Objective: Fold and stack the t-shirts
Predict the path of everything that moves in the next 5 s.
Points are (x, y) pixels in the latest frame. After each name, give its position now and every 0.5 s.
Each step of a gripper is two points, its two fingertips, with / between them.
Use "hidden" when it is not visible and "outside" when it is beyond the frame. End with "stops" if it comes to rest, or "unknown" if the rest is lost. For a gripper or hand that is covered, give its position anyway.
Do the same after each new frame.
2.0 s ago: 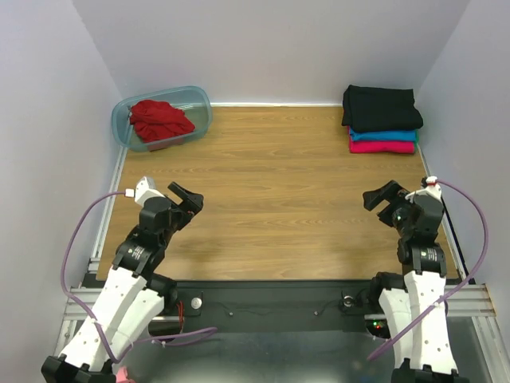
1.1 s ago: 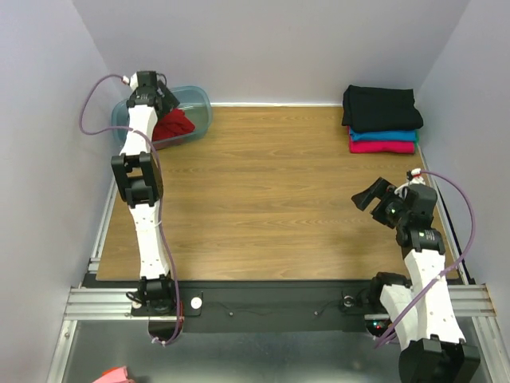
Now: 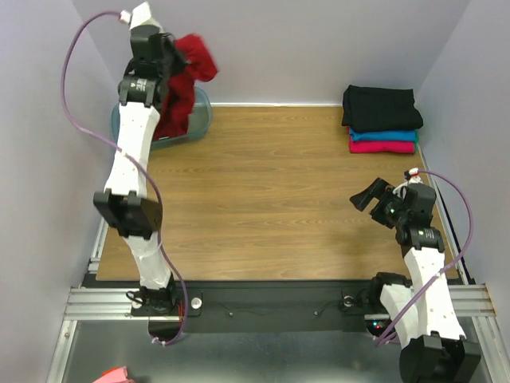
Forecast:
dark red t-shirt: (178, 88) (280, 117) (282, 197) (282, 198) (278, 197) (279, 196) (281, 193) (277, 181) (249, 175) (253, 210) (262, 211)
robot's left gripper: (181, 57)/(182, 56) (263, 70)/(265, 71) (194, 190)/(218, 177) (201, 192)/(224, 178) (227, 202)/(234, 198) (231, 195)/(231, 195) (227, 181)/(227, 181) (201, 137)/(201, 137) (122, 130)/(122, 130) (163, 84)/(163, 84) (216, 128)/(238, 120)
robot's right gripper: (350, 197)/(369, 209) (355, 195)/(375, 207) (350, 200)/(370, 211) (320, 216)/(343, 224) (326, 222)/(350, 233) (326, 216)/(347, 226) (343, 211)/(343, 211) (377, 144)/(377, 144) (463, 127)/(463, 127) (410, 126)/(410, 126) (353, 135)/(376, 144)

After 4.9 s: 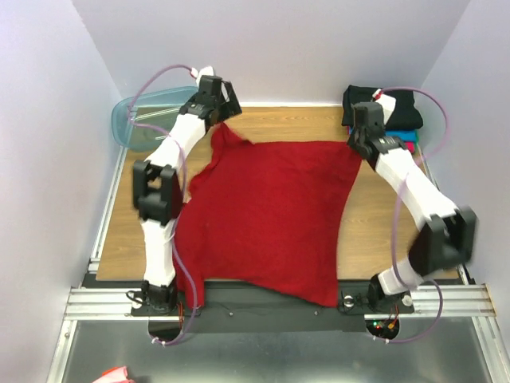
dark red t-shirt: (265, 211) (251, 210) (253, 207) (266, 206) (276, 205) (276, 205) (274, 201) stops
robot's left gripper: (215, 118)/(238, 109) (204, 127)/(229, 117) (189, 185)/(213, 173) (186, 186)/(210, 173) (195, 184)/(219, 173) (211, 159)/(234, 150) (205, 164)/(226, 155) (207, 159)/(228, 149) (222, 228)/(248, 219) (217, 289)/(244, 283) (227, 281)/(238, 278)
robot's right gripper: (358, 137)/(364, 139) (339, 145)/(364, 154) (302, 199)/(325, 204) (320, 186)/(343, 195) (334, 180)/(357, 189) (327, 152)/(350, 158) (323, 142)/(345, 146) (322, 138)/(344, 141) (324, 152)/(348, 158) (332, 177)/(356, 186) (339, 199)/(362, 211)

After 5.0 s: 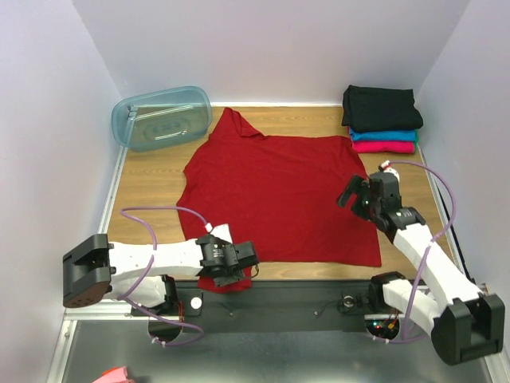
dark red t-shirt: (274, 199) (274, 199) (274, 199) (273, 199) (272, 197) (271, 189) (273, 181) (273, 177) stops
robot's left gripper: (228, 281)/(238, 278) (231, 276)/(231, 276) (231, 272)/(231, 272) (229, 263)/(229, 263) (231, 255)/(231, 255) (233, 228)/(233, 228) (229, 197)/(229, 197) (224, 182)/(224, 182) (215, 170)/(235, 170) (214, 210)/(239, 205) (217, 186)/(241, 178)
robot's right gripper: (339, 199)/(362, 211) (350, 217)/(369, 238) (354, 238)/(367, 260) (353, 248)/(362, 265) (359, 250)/(359, 250) (359, 231)/(359, 231) (360, 210)/(360, 210) (355, 196)/(355, 196) (346, 177)/(366, 195) (333, 197)/(355, 211) (331, 198)/(353, 212)

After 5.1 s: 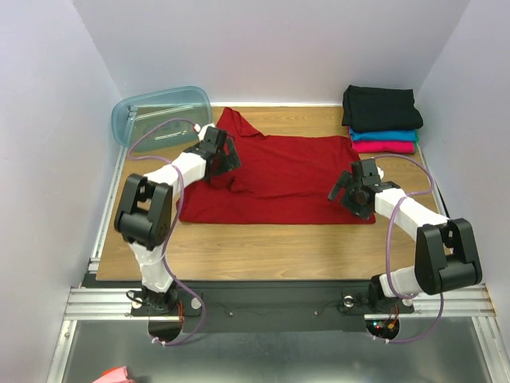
dark red t-shirt: (273, 176) (273, 176) (273, 176) (276, 196) (279, 208) stops
robot's left gripper: (213, 174)/(236, 165) (200, 151)/(222, 139) (210, 199)/(232, 188) (207, 230)/(227, 214) (198, 248)/(219, 229) (221, 154)/(245, 141) (221, 141)/(242, 132) (231, 140)/(248, 133) (239, 136)/(239, 136) (234, 139)/(234, 139) (230, 144)/(230, 144)
robot's right gripper: (332, 199)/(354, 213) (333, 196)/(356, 209) (326, 191)/(348, 202) (331, 209)/(351, 224) (338, 223)/(357, 241) (340, 180)/(363, 195) (338, 186)/(361, 200) (335, 189)/(359, 202) (337, 184)/(360, 196) (339, 152)/(360, 165) (348, 151)/(367, 161)

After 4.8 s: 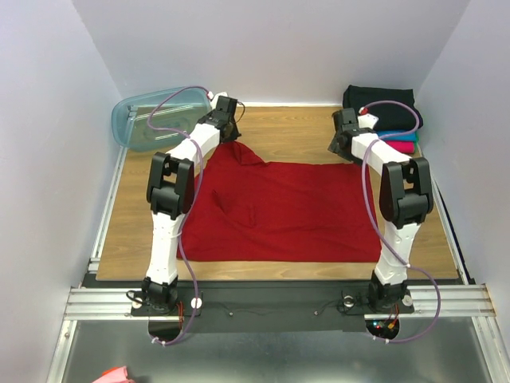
dark red t-shirt: (279, 209) (279, 210) (279, 212) (279, 216) (279, 220) (279, 224) (279, 225) (279, 225) (278, 221) (276, 203) (265, 200)
robot's left gripper: (232, 137)/(232, 137) (228, 146)/(228, 146) (224, 157)/(224, 157) (224, 164)/(224, 164) (216, 184)/(216, 184) (221, 220)/(221, 220) (209, 254)/(231, 238) (214, 227)/(237, 212) (220, 206)/(242, 194) (266, 139)/(285, 132) (275, 134)/(293, 125)
robot's right gripper: (342, 151)/(362, 161) (349, 158)/(366, 167) (355, 166)/(358, 168) (360, 172)/(360, 172) (366, 182)/(366, 182) (368, 187)/(368, 187) (364, 199)/(375, 206) (347, 184)/(371, 197) (325, 200)/(348, 210) (289, 238)/(310, 244) (255, 262)/(277, 262)

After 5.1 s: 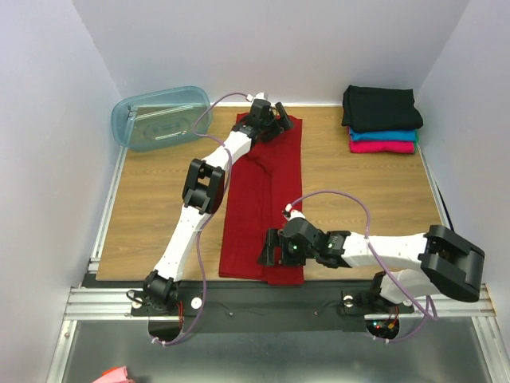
dark red t-shirt: (263, 200) (257, 190) (257, 190) (257, 190) (257, 190) (257, 198) (260, 204) (257, 189) (255, 180) (254, 176) (254, 175)
robot's left gripper: (274, 134)/(292, 124) (251, 126)/(268, 113) (261, 105)/(286, 97) (220, 248)/(244, 238) (230, 263)/(240, 258) (241, 270)/(241, 270) (259, 282)/(259, 282) (251, 242)/(251, 242) (233, 208)/(233, 208) (229, 197)/(229, 197) (218, 193)/(239, 180)
robot's right gripper: (258, 264)/(280, 264) (268, 257)/(290, 257) (277, 243)/(302, 244) (296, 235)/(323, 238) (301, 250)/(323, 252) (305, 260)/(305, 260) (310, 260)/(310, 260) (297, 214)/(297, 214) (284, 175)/(284, 175) (283, 166)/(284, 166) (273, 166)/(296, 169)

